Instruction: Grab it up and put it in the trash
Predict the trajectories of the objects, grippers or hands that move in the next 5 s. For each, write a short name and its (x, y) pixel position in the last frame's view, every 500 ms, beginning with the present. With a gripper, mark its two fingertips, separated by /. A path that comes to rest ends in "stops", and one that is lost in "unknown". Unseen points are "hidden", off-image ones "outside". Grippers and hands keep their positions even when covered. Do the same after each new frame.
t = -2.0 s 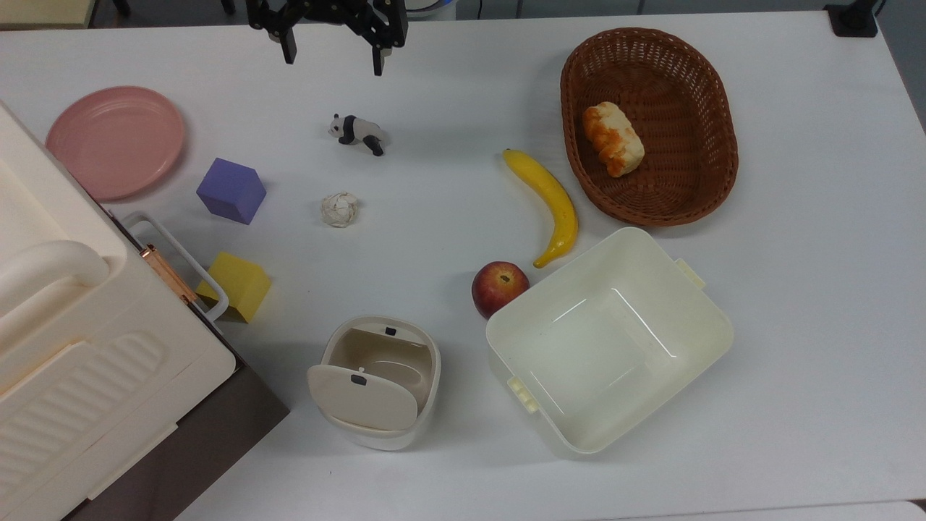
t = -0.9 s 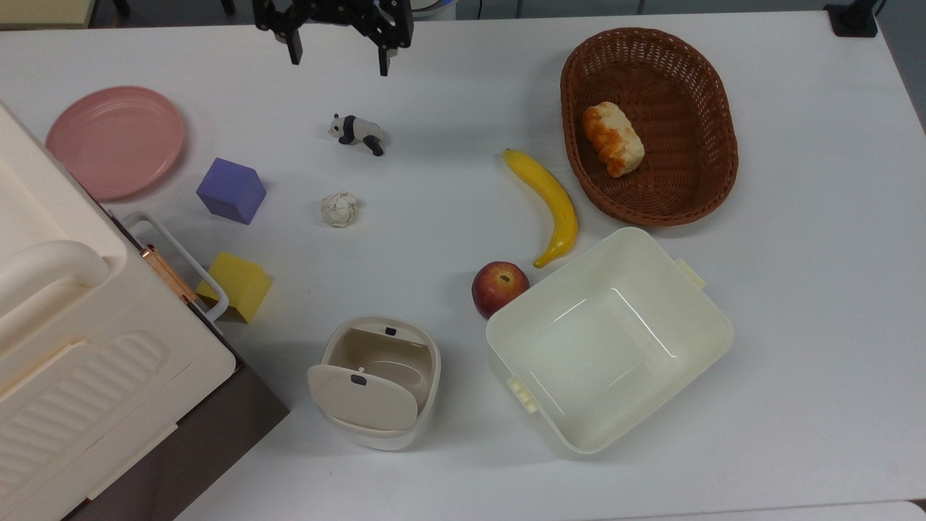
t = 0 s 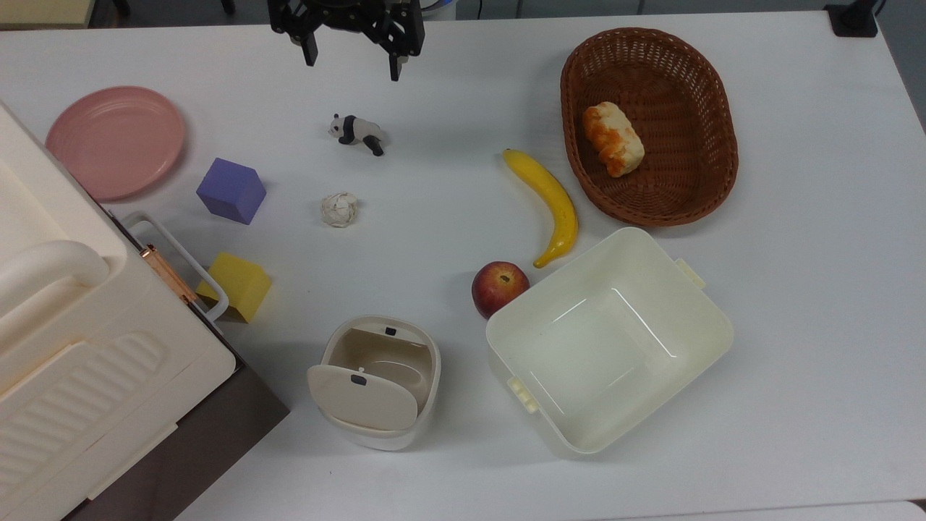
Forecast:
gripper: (315, 62)/(392, 75) (298, 69)/(370, 85) (275, 68)/(344, 88) (285, 131)/(349, 149) (307, 171)/(367, 186) (311, 181)/(369, 196) (307, 186)/(365, 201) (305, 197)/(363, 212) (304, 200)/(360, 214) (322, 209)/(342, 214) (319, 212)/(339, 218)

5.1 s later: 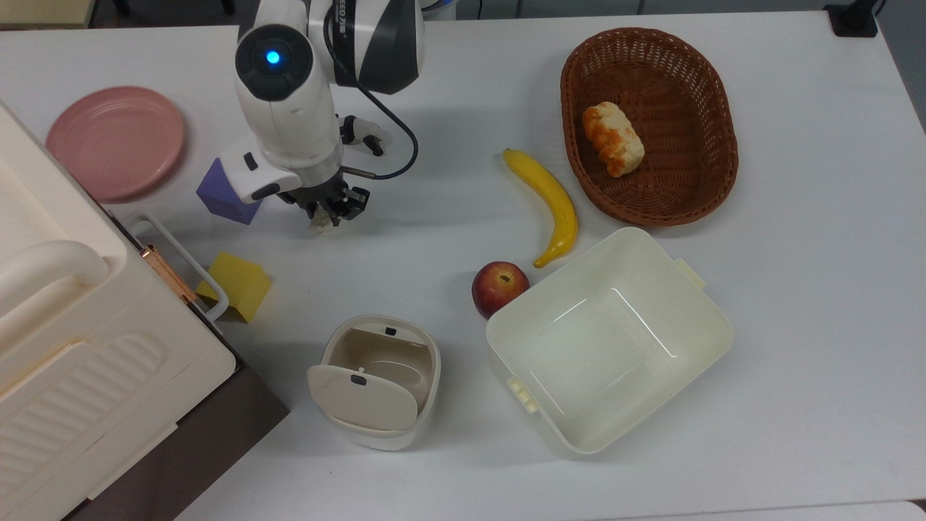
crumpled white paper ball: (323, 217) (291, 236) (310, 300) (319, 358) (347, 358) (364, 359) (369, 371) stops
gripper: (316, 215)/(336, 220) (282, 235)/(308, 243) (299, 303)/(328, 309) (305, 366)/(335, 371) (331, 367)/(362, 370) (343, 364)/(386, 368) (326, 355)/(405, 361) (318, 294)/(400, 304) (319, 115)/(400, 131) (320, 49)/(399, 61) (309, 38)/(388, 49)

